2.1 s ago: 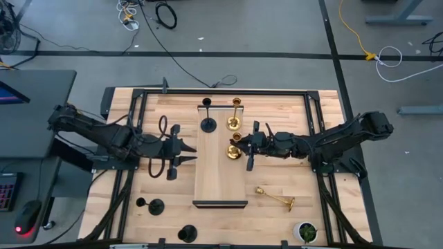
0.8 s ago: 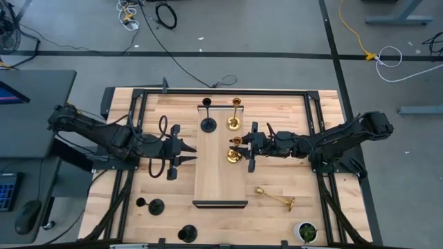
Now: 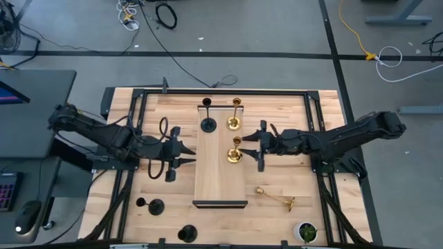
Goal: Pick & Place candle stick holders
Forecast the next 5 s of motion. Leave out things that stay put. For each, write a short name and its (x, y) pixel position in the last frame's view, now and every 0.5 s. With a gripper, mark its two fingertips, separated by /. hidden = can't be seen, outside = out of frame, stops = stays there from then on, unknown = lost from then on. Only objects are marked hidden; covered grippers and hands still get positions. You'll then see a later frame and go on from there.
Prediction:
gold candlestick holder: (276, 198) (276, 198) (276, 198) (276, 198) (276, 198) (276, 198) (277, 197) (278, 194) (278, 193) (275, 185) (268, 177)
robot's right gripper: (237, 149)/(238, 140) (262, 166)/(262, 158) (276, 188)/(277, 181) (281, 205)/(283, 200) (276, 200)/(277, 195) (272, 196)/(274, 192) (272, 196)/(274, 192) (272, 195)/(273, 191) (272, 192)/(272, 191) (268, 184)/(269, 183) (265, 172)/(265, 172)

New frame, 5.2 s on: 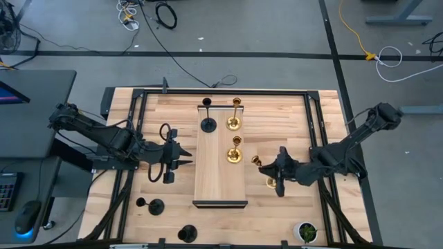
gold candlestick holder: (265, 174) (256, 178) (243, 188) (237, 188) (236, 188) stops
robot's left gripper: (192, 156)/(192, 161) (192, 156)/(192, 161) (192, 156)/(192, 161) (192, 156)/(192, 161) (192, 156)/(192, 161) (192, 156)/(192, 161) (192, 157)/(192, 162) (192, 157)/(192, 162) (192, 157)/(192, 162) (190, 157)/(190, 161) (173, 163)/(172, 167)
robot's right gripper: (259, 170)/(259, 170) (250, 175)/(250, 175) (237, 186)/(237, 186) (232, 187)/(232, 187) (229, 185)/(229, 185) (228, 186)/(228, 185) (228, 187)/(228, 184) (230, 187)/(229, 182) (232, 187)/(233, 176) (248, 190)/(249, 178) (259, 191)/(259, 181)

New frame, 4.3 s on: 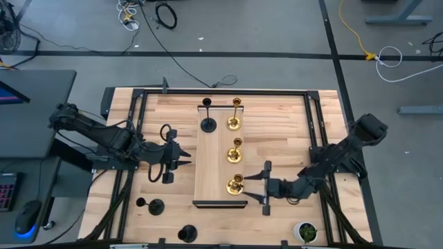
robot's left gripper: (191, 157)/(191, 162) (184, 161)/(184, 166) (161, 169)/(161, 173) (149, 177)/(148, 182) (143, 189)/(142, 194) (144, 198)/(142, 202) (144, 203)/(142, 207) (146, 203)/(144, 208) (149, 202)/(147, 207) (152, 203)/(151, 204) (152, 203)/(152, 203)
robot's right gripper: (240, 192)/(241, 179) (258, 190)/(259, 179) stops

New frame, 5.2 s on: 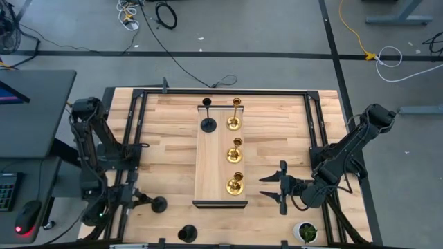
black candlestick holder: (154, 203) (159, 195) (167, 181) (180, 167) (193, 155) (202, 152) (205, 150) stops
robot's left gripper: (153, 201)/(153, 202) (159, 193)/(159, 193) (166, 181)/(166, 181) (181, 167)/(181, 167) (193, 152)/(193, 152) (204, 148)/(204, 148) (208, 146)/(208, 146) (207, 146)/(207, 149) (208, 145)/(206, 151) (190, 151)/(188, 157) (175, 180)/(172, 184)

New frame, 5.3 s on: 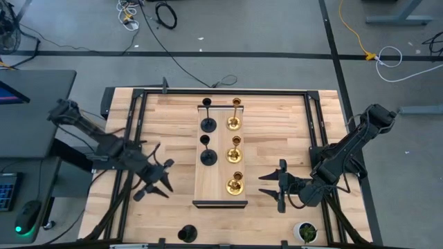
robot's left gripper: (173, 193)/(169, 197) (169, 200)/(166, 205) (171, 210)/(167, 215) (178, 221)/(173, 226) (183, 229)/(179, 234) (186, 233)/(183, 238) (188, 236)/(184, 241) (189, 236)/(185, 241) (191, 235)/(187, 240) (192, 235)/(188, 240) (190, 238)/(190, 238)

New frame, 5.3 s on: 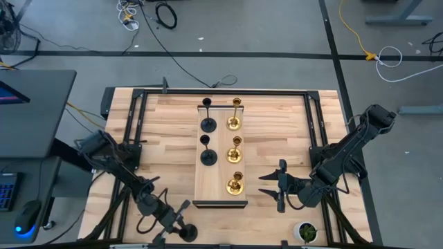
black candlestick holder: (188, 233) (185, 212) (182, 192) (186, 180) (198, 182) (205, 184) (205, 186) (205, 187) (205, 187) (205, 184) (206, 182)
robot's left gripper: (190, 237)/(190, 237) (187, 225)/(187, 225) (180, 188)/(180, 188) (189, 169)/(189, 169) (205, 175)/(205, 175) (214, 182)/(214, 182) (214, 183)/(214, 184) (214, 184)/(214, 185) (213, 184)/(213, 185) (214, 178)/(213, 186) (214, 178)/(213, 188)

